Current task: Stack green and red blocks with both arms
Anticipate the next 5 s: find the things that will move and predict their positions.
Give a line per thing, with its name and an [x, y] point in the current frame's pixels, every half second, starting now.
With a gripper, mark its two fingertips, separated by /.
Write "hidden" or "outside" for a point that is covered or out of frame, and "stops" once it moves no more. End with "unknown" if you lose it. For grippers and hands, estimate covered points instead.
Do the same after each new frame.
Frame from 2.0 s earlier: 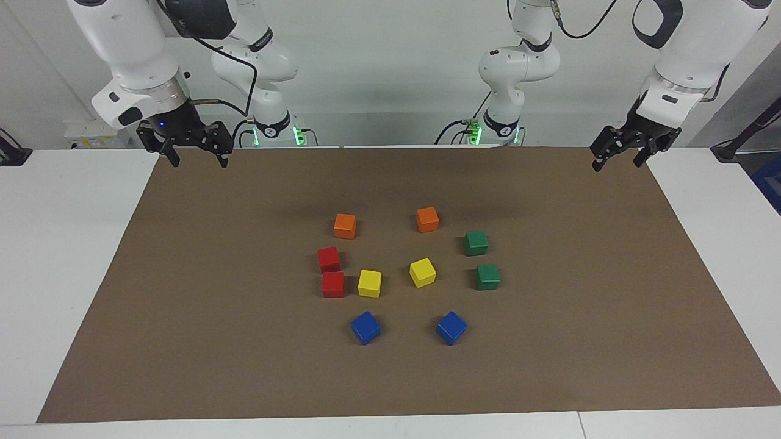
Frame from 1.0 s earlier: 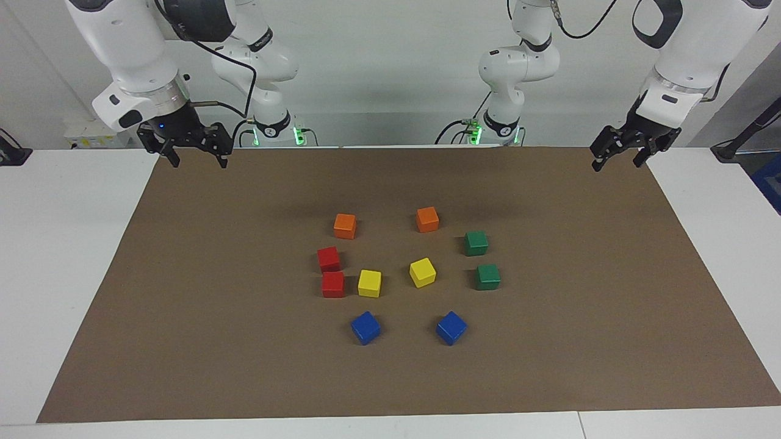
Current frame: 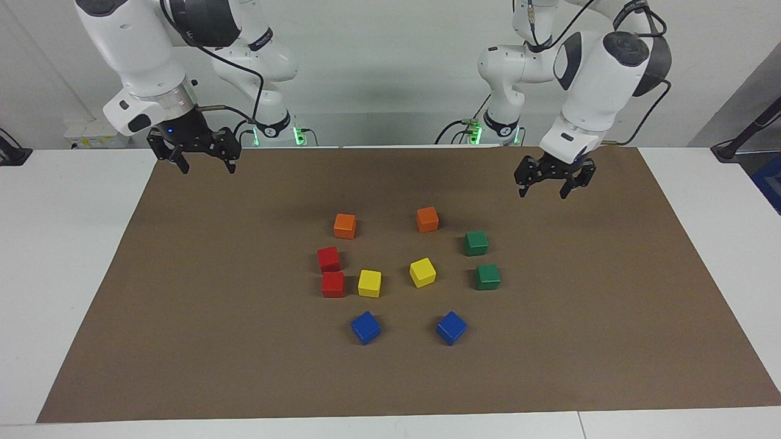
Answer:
red cube: [328, 260] [328, 260] [328, 260] [328, 260] [328, 260] [328, 260] [328, 260] [328, 260] [324, 261] [297, 257] [219, 268]
green cube: [476, 243] [476, 243] [476, 243] [476, 243] [476, 243] [475, 243] [474, 244] [479, 245] [579, 232] [618, 223] [609, 228]
robot's left gripper: [526, 194]/[564, 195] [484, 219]/[519, 221] [476, 233]/[510, 232] [466, 238]/[498, 236] [457, 244]/[487, 243] [456, 247]/[484, 245] [462, 249]/[480, 248] [475, 251]/[493, 250] [560, 236]/[578, 234] [610, 224]/[627, 224] [595, 231]/[612, 230]
robot's right gripper: [188, 170]/[231, 170] [240, 194]/[278, 195] [286, 235]/[322, 235] [304, 254]/[339, 253] [319, 257]/[352, 255] [315, 258]/[348, 256] [315, 263]/[347, 260] [310, 262]/[341, 261] [315, 264]/[334, 262] [242, 260]/[265, 258] [197, 269]/[219, 268]

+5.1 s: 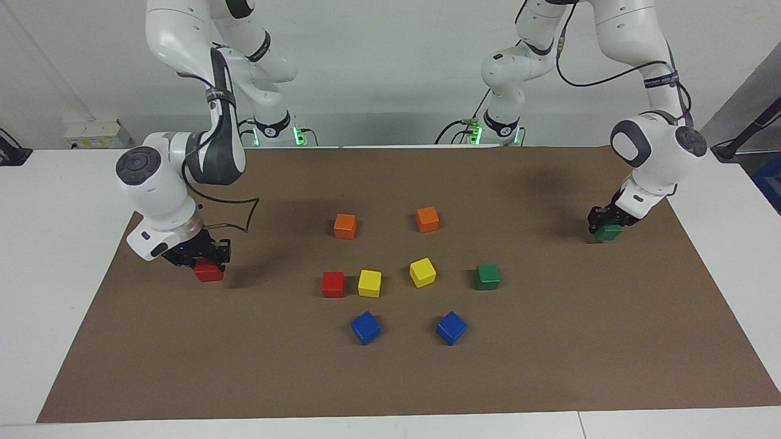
green cube: [487, 277] [487, 277] [487, 277] [487, 277] [487, 277] [487, 277] [487, 277] [487, 277] [487, 277] [489, 278] [520, 265]
robot's left gripper: [594, 232]/[611, 231] [588, 237]/[605, 237] [588, 237]/[608, 237] [592, 236]/[621, 236] [587, 240]/[622, 242] [517, 249]/[554, 251] [483, 269]/[519, 271] [479, 281]/[512, 282] [475, 284]/[508, 284] [478, 285]/[497, 286] [494, 279]/[514, 278]
robot's right gripper: [199, 271]/[221, 269] [197, 278]/[219, 277] [194, 282]/[214, 280] [197, 282]/[218, 280] [194, 273]/[230, 268] [215, 249]/[257, 245] [298, 262]/[338, 260] [306, 285]/[344, 284] [311, 289]/[349, 290] [319, 291]/[356, 291] [321, 291]/[356, 291]

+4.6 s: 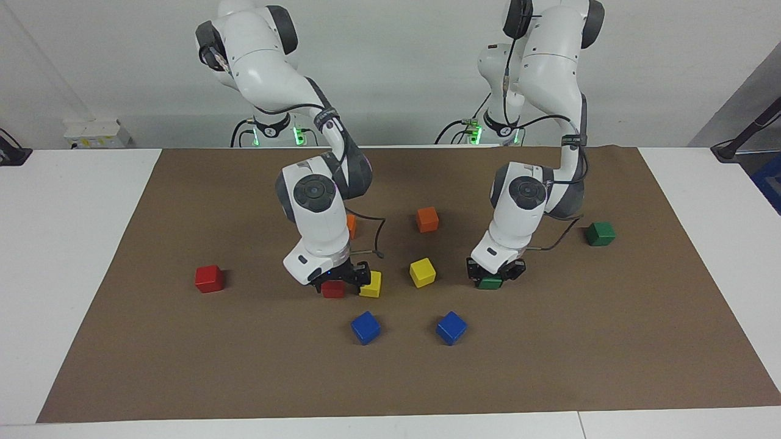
red cube: [333, 284] [333, 284] [333, 284] [333, 284] [331, 286] [328, 286] [300, 276] [212, 258] [183, 257] [190, 261] [195, 264]
green cube: [489, 278] [526, 262] [573, 243] [619, 224] [616, 224] [611, 222] stops
robot's left gripper: [478, 285]/[498, 286] [506, 275]/[526, 274] [581, 243]/[602, 243] [608, 228]/[628, 230] [603, 230]/[622, 231] [600, 228]/[619, 229] [597, 229]/[616, 229] [598, 228]/[617, 229] [594, 227]/[623, 228] [599, 228]/[632, 229] [624, 219]/[662, 221]
robot's right gripper: [321, 291]/[357, 291] [320, 291]/[355, 291] [318, 293]/[353, 293] [317, 293]/[352, 294] [310, 295]/[345, 296] [320, 296]/[341, 296] [292, 287]/[314, 288] [177, 260]/[203, 257] [175, 269]/[199, 267] [180, 271]/[204, 268] [188, 275]/[211, 271]

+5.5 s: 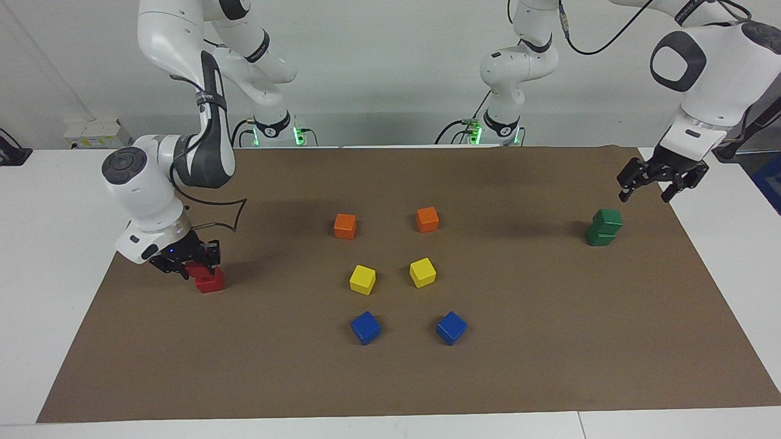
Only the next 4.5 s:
robot's left gripper: [623, 194]/[661, 192] [619, 170]/[656, 165] [610, 157]/[647, 152] stops
robot's right gripper: [188, 277]/[211, 273] [189, 280]/[212, 276] [190, 282]/[213, 278] [191, 283]/[213, 279] [184, 282]/[218, 276] [180, 275]/[219, 268] [184, 237]/[227, 231] [175, 176]/[220, 171] [172, 171]/[217, 166] [169, 171]/[214, 166]

